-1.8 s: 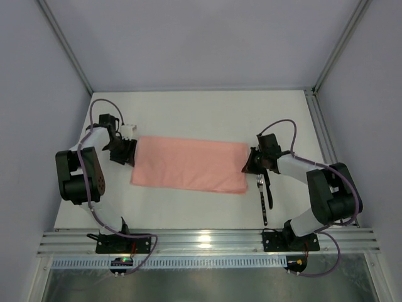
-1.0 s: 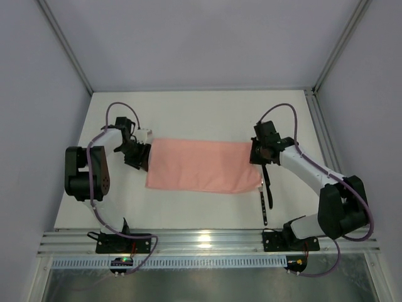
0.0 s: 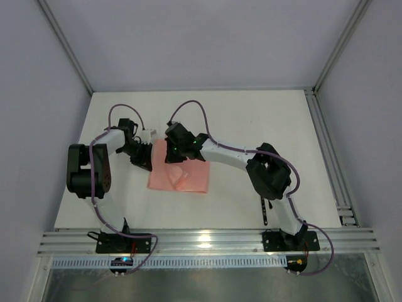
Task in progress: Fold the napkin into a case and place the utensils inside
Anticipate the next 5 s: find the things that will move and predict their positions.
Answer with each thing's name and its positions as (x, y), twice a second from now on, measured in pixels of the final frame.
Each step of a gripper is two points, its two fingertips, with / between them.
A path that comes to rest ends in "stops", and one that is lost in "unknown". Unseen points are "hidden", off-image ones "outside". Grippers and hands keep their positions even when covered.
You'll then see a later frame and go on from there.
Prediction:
robot's left gripper: (151, 170)/(152, 170) (152, 171)/(153, 171) (152, 171)/(153, 171) (145, 168)/(148, 169) (145, 161)/(152, 164) (146, 175)/(151, 177) (147, 175)/(148, 175) (146, 144)/(153, 148) (151, 141)/(157, 143) (150, 148)/(151, 148) (143, 159)/(147, 162)
robot's right gripper: (167, 162)/(167, 162) (161, 163)/(161, 163) (159, 166)/(159, 166) (153, 164)/(162, 165) (195, 144)/(205, 145) (202, 146)/(210, 148) (207, 147)/(208, 148) (198, 133)/(205, 134) (212, 157)/(221, 158) (210, 170)/(213, 170) (210, 167)/(215, 166)

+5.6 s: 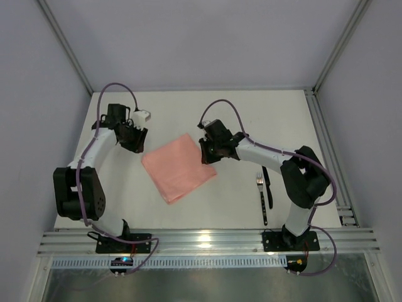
robot's left gripper: (138, 148)/(143, 151) (144, 149)/(150, 152) (146, 160)/(146, 160) (145, 163)/(145, 163) (145, 164)/(145, 164) (145, 164)/(145, 164) (145, 164)/(145, 164) (145, 165)/(145, 165) (145, 165)/(145, 165) (145, 165)/(146, 165) (141, 161)/(148, 165)
robot's right gripper: (203, 162)/(204, 161) (206, 170)/(206, 170) (205, 170)/(205, 170) (178, 187)/(181, 180) (170, 201)/(171, 194) (171, 205)/(171, 198) (173, 203)/(173, 200) (175, 202)/(175, 198) (177, 199)/(177, 197) (179, 195)/(179, 195) (179, 168)/(179, 168)

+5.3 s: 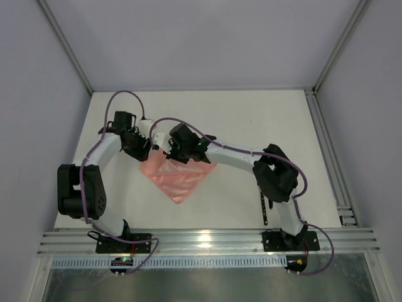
robot's left gripper: (138, 153)/(147, 159) (144, 146)/(153, 153) (146, 154)/(152, 158) (147, 158)/(150, 160) (142, 154)/(147, 157) (145, 157)/(145, 157) (144, 163)/(144, 163) (143, 167)/(143, 167) (142, 167)/(144, 169) (143, 167)/(144, 168) (144, 172)/(144, 172)
robot's right gripper: (175, 157)/(175, 157) (175, 141)/(175, 141) (179, 136)/(179, 136) (178, 136)/(180, 133) (181, 138)/(188, 130) (207, 157)/(216, 153) (207, 159)/(210, 158) (210, 162)/(210, 162) (207, 164)/(213, 162) (188, 131)/(193, 129) (182, 139)/(185, 138)

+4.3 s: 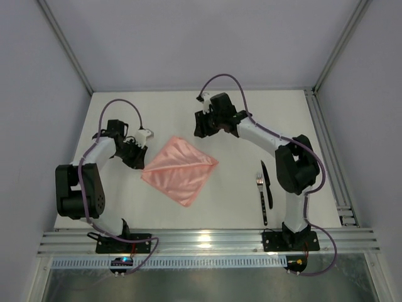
robot's left gripper: (142, 166)/(144, 168) (144, 171)/(144, 171) (144, 172)/(144, 172) (144, 172)/(145, 172) (145, 173)/(145, 173) (146, 173)/(146, 173) (146, 159)/(149, 161) (158, 149)/(159, 150) (161, 147)/(161, 147) (158, 145)/(160, 145) (151, 157)/(156, 159)
robot's right gripper: (195, 136)/(201, 133) (185, 142)/(188, 141) (179, 141)/(182, 141) (177, 140)/(177, 140) (173, 142)/(174, 142) (174, 141)/(174, 141) (173, 141)/(173, 141) (166, 141)/(166, 141) stops

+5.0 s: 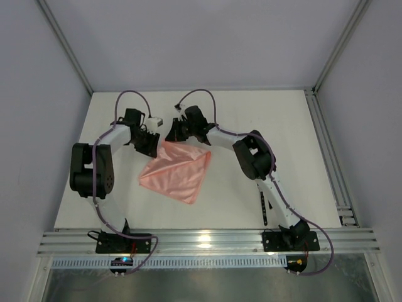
robot's left gripper: (151, 154)/(157, 156) (151, 164)/(152, 165) (151, 165)/(151, 165) (149, 166)/(151, 167) (149, 167)/(149, 167) (149, 170)/(149, 170) (149, 171)/(149, 171) (148, 166)/(148, 166) (146, 163)/(146, 163) (145, 161)/(148, 162) (146, 154)/(146, 155)
robot's right gripper: (165, 141)/(165, 141) (166, 141)/(166, 141) (173, 138)/(176, 138) (175, 143)/(178, 143) (174, 146)/(176, 146) (175, 146)/(175, 146) (180, 146)/(180, 146) (180, 146)/(180, 146) (181, 146)/(181, 146) (185, 139)/(189, 139) (189, 144)/(189, 144)

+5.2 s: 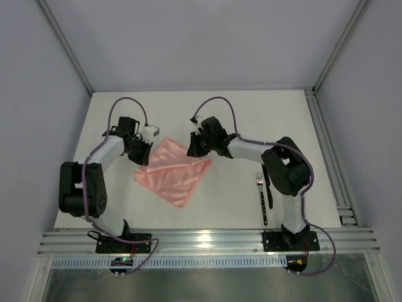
pink napkin: (173, 172) (173, 171) (171, 171) (169, 172) (165, 178) (163, 183) (172, 176) (185, 169) (191, 170) stops
robot's left gripper: (148, 164)/(148, 164) (141, 169)/(141, 169) (137, 163)/(140, 165) (143, 157)/(149, 161) (132, 165)/(138, 167) (127, 173)/(134, 174) (148, 157)/(148, 157) (197, 135)/(200, 139) (171, 139)/(177, 149) (167, 177)/(172, 187) (170, 181)/(174, 190)
robot's right gripper: (188, 154)/(188, 154) (198, 157)/(198, 157) (202, 157)/(206, 156) (203, 160)/(209, 160) (204, 175)/(205, 175) (198, 197)/(202, 197) (205, 162)/(210, 162) (224, 171)/(232, 171) (222, 175)/(227, 175) (219, 184)/(223, 184) (218, 187)/(218, 187)

